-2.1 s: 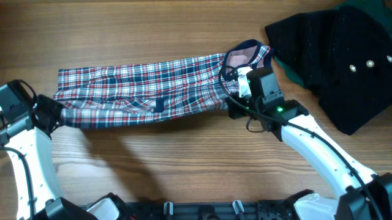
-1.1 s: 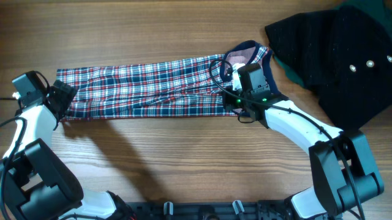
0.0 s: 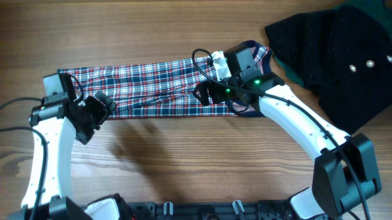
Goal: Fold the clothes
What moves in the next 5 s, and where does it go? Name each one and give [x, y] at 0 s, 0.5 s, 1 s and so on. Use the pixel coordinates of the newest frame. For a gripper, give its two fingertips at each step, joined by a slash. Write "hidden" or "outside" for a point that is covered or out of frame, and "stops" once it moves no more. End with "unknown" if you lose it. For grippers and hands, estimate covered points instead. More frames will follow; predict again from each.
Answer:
robot's left gripper: [94, 129]/[113, 106] [95, 122]/[95, 122] [87, 123]/[87, 123] [85, 108]/[85, 108] [78, 88]/[78, 88] [92, 88]/[92, 88] [149, 90]/[149, 90] [150, 102]/[150, 102] [140, 92]/[141, 92] [134, 89]/[138, 86] [129, 95]/[142, 90]
robot's right gripper: [195, 93]/[218, 84] [197, 95]/[221, 87] [198, 98]/[223, 90] [199, 99]/[224, 91] [199, 97]/[223, 90] [187, 95]/[210, 86] [211, 77]/[235, 76] [218, 74]/[243, 75] [219, 74]/[244, 75] [227, 77]/[252, 79] [258, 73]/[283, 72]

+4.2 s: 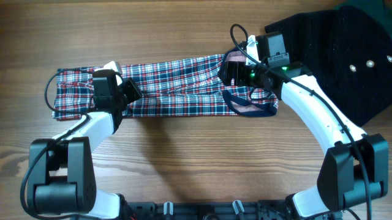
plaid sleeveless garment with navy trim: [167, 87] [167, 87] [167, 87] [167, 87] [167, 87] [166, 88] [166, 88] [166, 88] [174, 88] stops
robot's left gripper: [133, 84]/[134, 83] [130, 87]/[139, 83] [129, 96]/[142, 90] [129, 97]/[142, 91] [129, 97]/[142, 91] [129, 98]/[142, 92] [129, 98]/[142, 92] [126, 100]/[139, 95] [91, 100]/[104, 91] [87, 101]/[99, 93] [89, 102]/[100, 94]
robot's right gripper: [220, 74]/[245, 75] [250, 71]/[276, 74] [256, 73]/[280, 72] [256, 74]/[278, 72] [251, 73]/[270, 72] [248, 76]/[264, 75] [244, 82]/[246, 82] [246, 65]/[247, 65] [251, 70]/[268, 71] [248, 81]/[266, 81] [245, 83]/[249, 83]

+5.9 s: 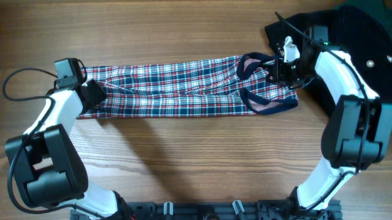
plaid sleeveless garment with navy trim: [187, 88] [165, 89] [144, 90] [136, 90] [133, 91] [132, 92] stops
robot's left gripper: [87, 102]/[100, 93] [88, 100]/[100, 91] [89, 102]/[105, 92] [72, 81]/[90, 68] [27, 61]/[52, 47] [34, 71]/[58, 56] [38, 72]/[62, 57] [98, 73]/[119, 65] [103, 77]/[119, 71] [106, 77]/[106, 77] [54, 86]/[79, 69]
robot's right gripper: [268, 78]/[268, 78] [207, 72]/[207, 72] [156, 76]/[156, 76] [137, 79]/[137, 78] [122, 70]/[123, 70] [103, 84]/[109, 80] [117, 77]/[140, 66] [184, 68]/[208, 66] [206, 62]/[230, 62] [208, 64]/[232, 63] [208, 64]/[232, 63]

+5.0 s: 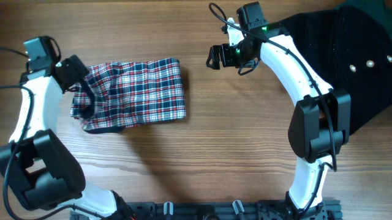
robot's left gripper: [54, 86]/[79, 69] [73, 77]/[98, 61] [80, 68]/[105, 54] [80, 63]/[105, 51] [77, 90]/[100, 74] [68, 85]/[89, 66] [77, 78]/[90, 66] [82, 64]/[82, 64] [63, 47]/[70, 41] [61, 60]/[82, 43] [88, 55]/[116, 43]

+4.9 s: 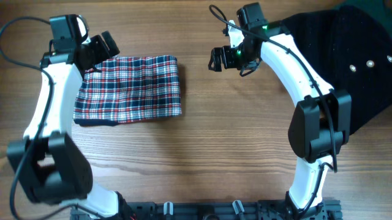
robot's left gripper: [87, 57]/[112, 44] [126, 60]/[156, 54] [127, 69]/[157, 62] [127, 69]/[157, 62] [127, 69]/[157, 62] [127, 69]/[157, 62] [127, 69]/[157, 62] [128, 66]/[158, 59] [144, 72]/[165, 64] [98, 91]/[119, 77] [109, 80]/[127, 68]
robot's right gripper: [210, 67]/[235, 65] [232, 31]/[261, 31] [228, 42]/[255, 43] [229, 44]/[256, 45] [229, 44]/[256, 45] [232, 49]/[259, 49] [260, 35]/[289, 44] [215, 64]/[235, 69] [236, 44]/[256, 49] [191, 65]/[211, 66] [190, 69]/[210, 73]

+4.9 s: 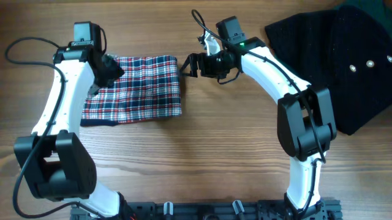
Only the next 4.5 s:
plaid sleeveless garment with navy trim: [125, 89] [125, 89] [125, 89] [124, 88] [107, 75] [73, 46] [59, 33] [53, 10] [55, 17] [59, 44]
robot's left gripper: [97, 87]/[115, 74] [169, 79]/[191, 75] [162, 93]/[178, 93] [164, 88]/[172, 88] [133, 50]/[134, 50] [73, 15]/[74, 14] outside outside outside outside
robot's right gripper: [181, 72]/[201, 74] [249, 58]/[268, 68] [248, 59]/[267, 68] [248, 59]/[267, 68] [248, 58]/[267, 67] [240, 61]/[259, 68] [238, 59]/[257, 67] stops

